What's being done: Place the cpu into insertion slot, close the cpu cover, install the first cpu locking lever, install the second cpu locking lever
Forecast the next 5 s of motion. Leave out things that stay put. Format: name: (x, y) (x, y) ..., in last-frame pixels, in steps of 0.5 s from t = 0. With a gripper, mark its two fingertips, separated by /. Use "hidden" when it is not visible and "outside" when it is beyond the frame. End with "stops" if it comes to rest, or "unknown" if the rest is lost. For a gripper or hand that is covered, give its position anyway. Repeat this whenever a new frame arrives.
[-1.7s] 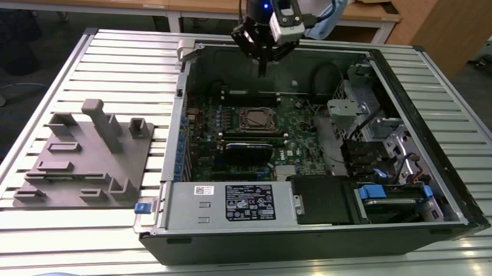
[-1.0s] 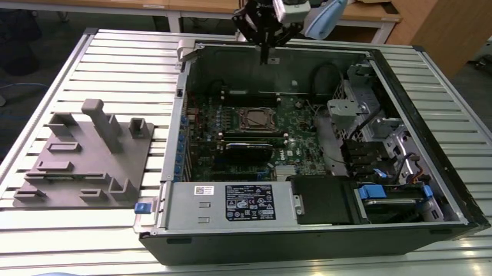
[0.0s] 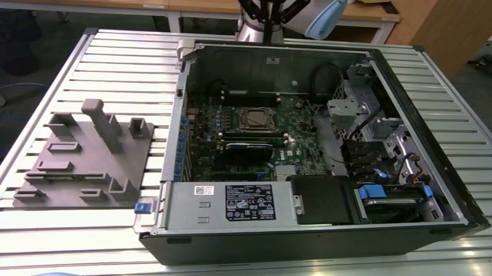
gripper: (267, 41)/(267, 41) (269, 30)/(269, 30) (270, 27)/(269, 27) (270, 28)/(270, 28) (270, 28)/(270, 28) (270, 29)/(270, 29) (270, 30)/(269, 30) (270, 30)/(269, 30) stops

